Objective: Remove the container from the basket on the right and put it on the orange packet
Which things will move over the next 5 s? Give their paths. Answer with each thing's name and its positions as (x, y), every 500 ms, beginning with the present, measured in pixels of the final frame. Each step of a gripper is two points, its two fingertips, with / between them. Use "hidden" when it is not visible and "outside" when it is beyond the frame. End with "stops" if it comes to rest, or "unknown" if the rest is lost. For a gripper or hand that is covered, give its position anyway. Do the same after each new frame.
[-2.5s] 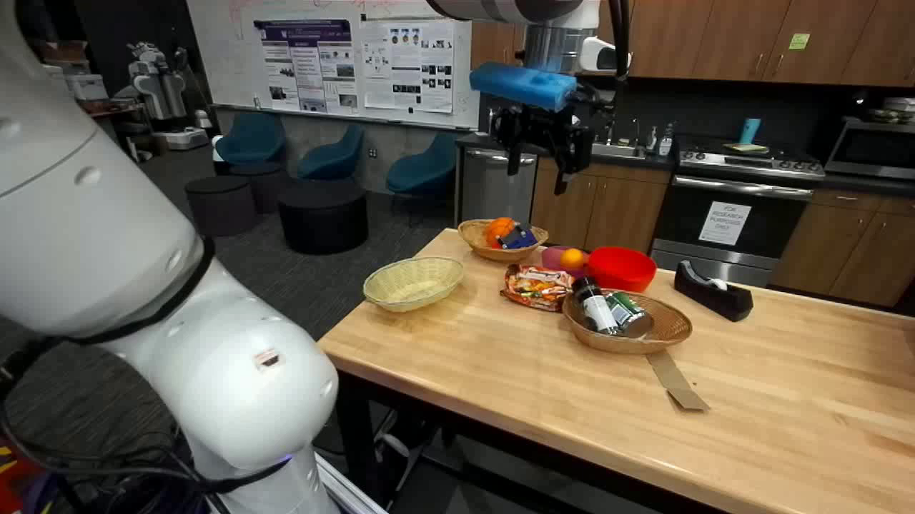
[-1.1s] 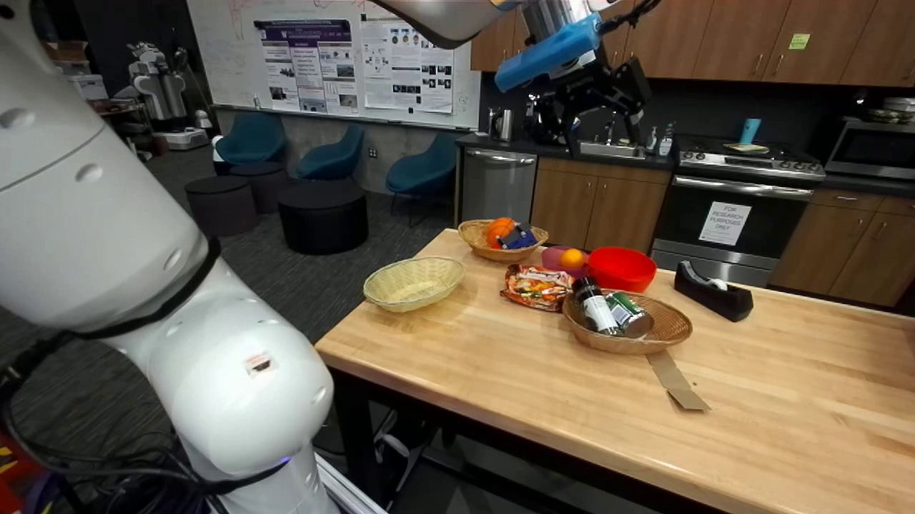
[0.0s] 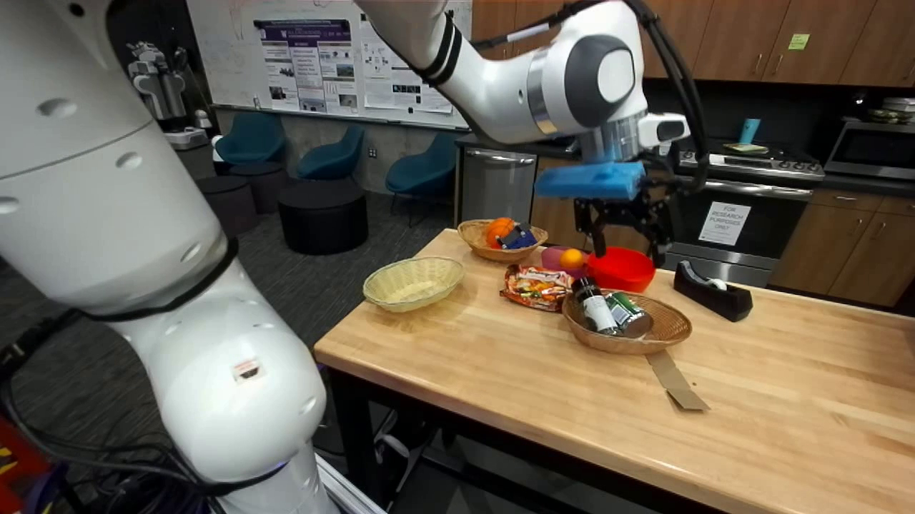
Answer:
gripper: (657, 266)/(603, 257) (624, 279)/(577, 269) (577, 234)/(536, 230) (610, 246)/(567, 243) (600, 258)/(558, 253) (600, 261)/(560, 253) (566, 260)/(530, 243) (596, 257)/(558, 241) (633, 281)/(591, 265) (620, 298)/(579, 282) (584, 296)/(545, 277)

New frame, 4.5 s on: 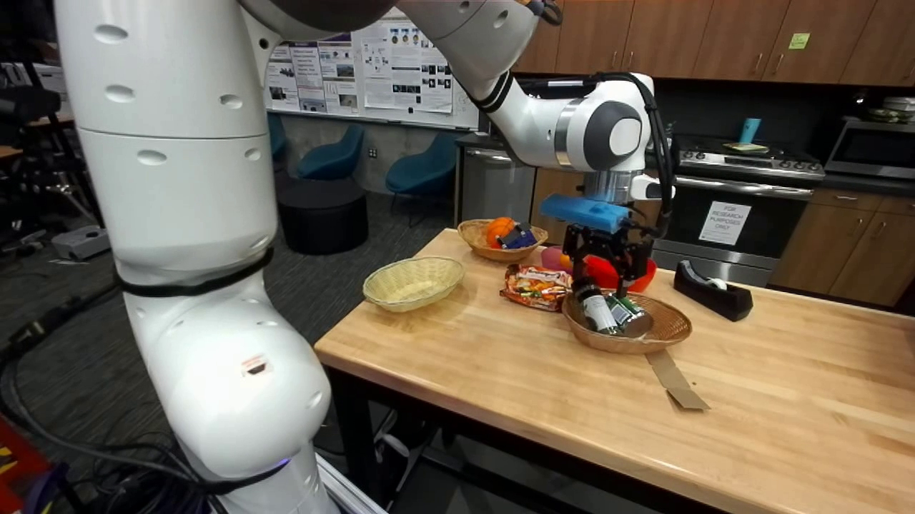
brown cardboard strip: (673, 377) (673, 377) (673, 377) (673, 377) (662, 377) (649, 377) stops
gripper: (619, 298)/(578, 282) (583, 296)/(544, 277) (591, 302)/(551, 283) (602, 309)/(560, 291) (605, 312)/(570, 298) (598, 309)/(578, 301) (583, 306)/(554, 293) (587, 290)/(544, 272) (612, 282)/(569, 266) stops

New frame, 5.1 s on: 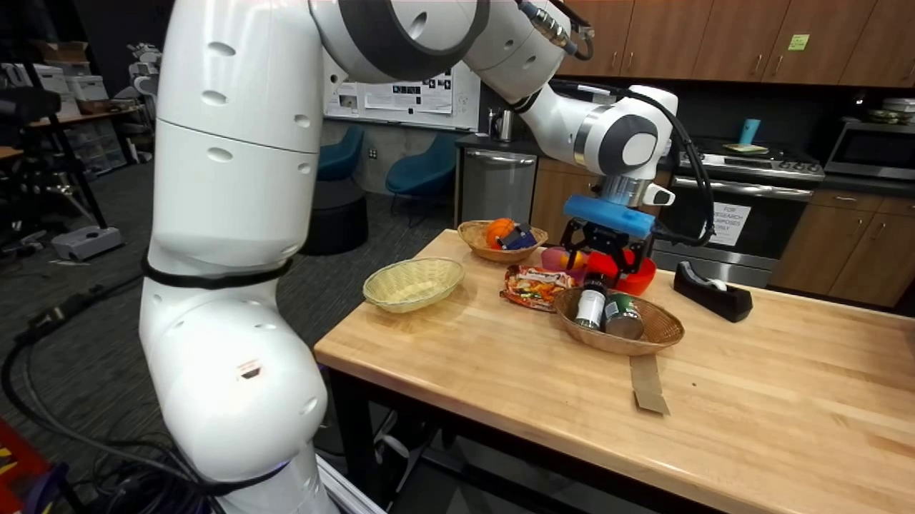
spice bottle with white label and black cap: (592, 301) (592, 301) (592, 301) (590, 286) (589, 272) (586, 253) (585, 241) (586, 257) (575, 283) (556, 284) (563, 266)
brown oval wicker basket: (619, 321) (619, 321) (619, 321) (621, 322) (623, 322) (625, 323) (624, 323) (623, 323) (615, 321) (589, 317) (586, 317)
green-labelled tin can: (622, 316) (622, 316) (622, 316) (625, 317) (629, 319) (632, 320) (632, 321) (632, 321) (622, 319) (593, 314) (592, 316)
gripper: (612, 287)/(570, 270) (609, 283)/(568, 266) (607, 283)/(567, 265) (609, 294)/(569, 275) (605, 312)/(578, 299) (597, 258)/(577, 250) (595, 236)/(574, 230) (601, 259)/(580, 251) (587, 294)/(567, 284) (564, 295)/(543, 287) (576, 268)/(555, 264)

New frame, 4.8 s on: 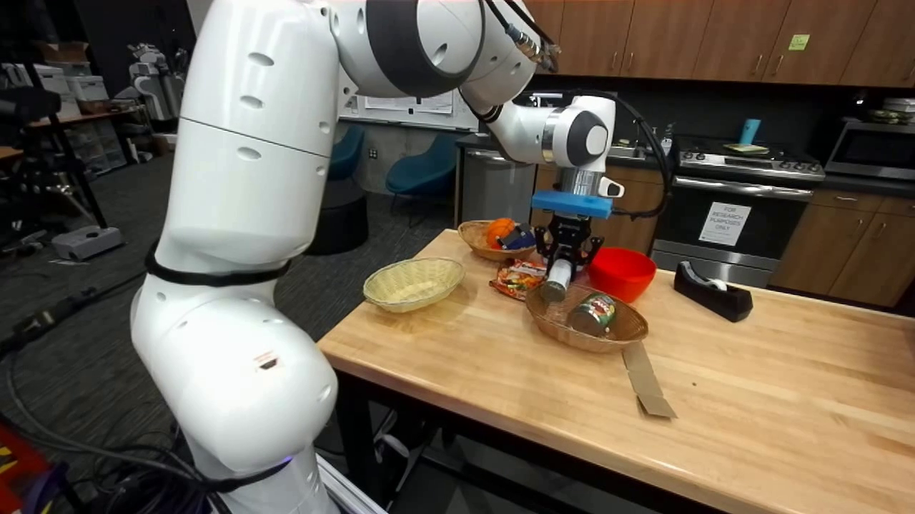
spice bottle with white label and black cap: (559, 276) (570, 253) (548, 258) (534, 266) (533, 257) (537, 260) (532, 273) (533, 254) (538, 218) (521, 241) (536, 227)
gripper: (570, 281)/(549, 276) (583, 255)/(561, 251) (559, 264)/(538, 260) (543, 275)/(522, 271) (542, 267)/(521, 264) (552, 260)/(532, 257) (543, 284)/(523, 282) (545, 262)/(524, 262) (551, 224)/(530, 225) (533, 246)/(513, 246) (554, 278)/(533, 275)

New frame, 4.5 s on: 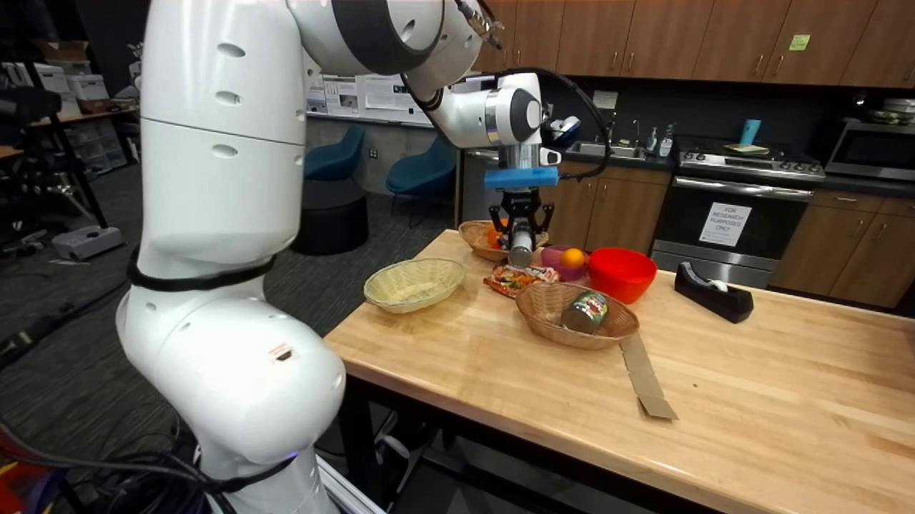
spice bottle with white label and black cap: (520, 243) (537, 226) (554, 210) (570, 194) (564, 197) (528, 245) (507, 260) (500, 268) (510, 270) stops
gripper: (533, 248)/(512, 248) (556, 280)/(535, 277) (571, 270)/(550, 265) (586, 194)/(563, 194) (580, 204)/(557, 204) (540, 252)/(519, 250) (518, 267)/(498, 266) (511, 276)/(491, 276) (531, 275)/(502, 274) (546, 253)/(509, 252) (552, 205)/(514, 205)

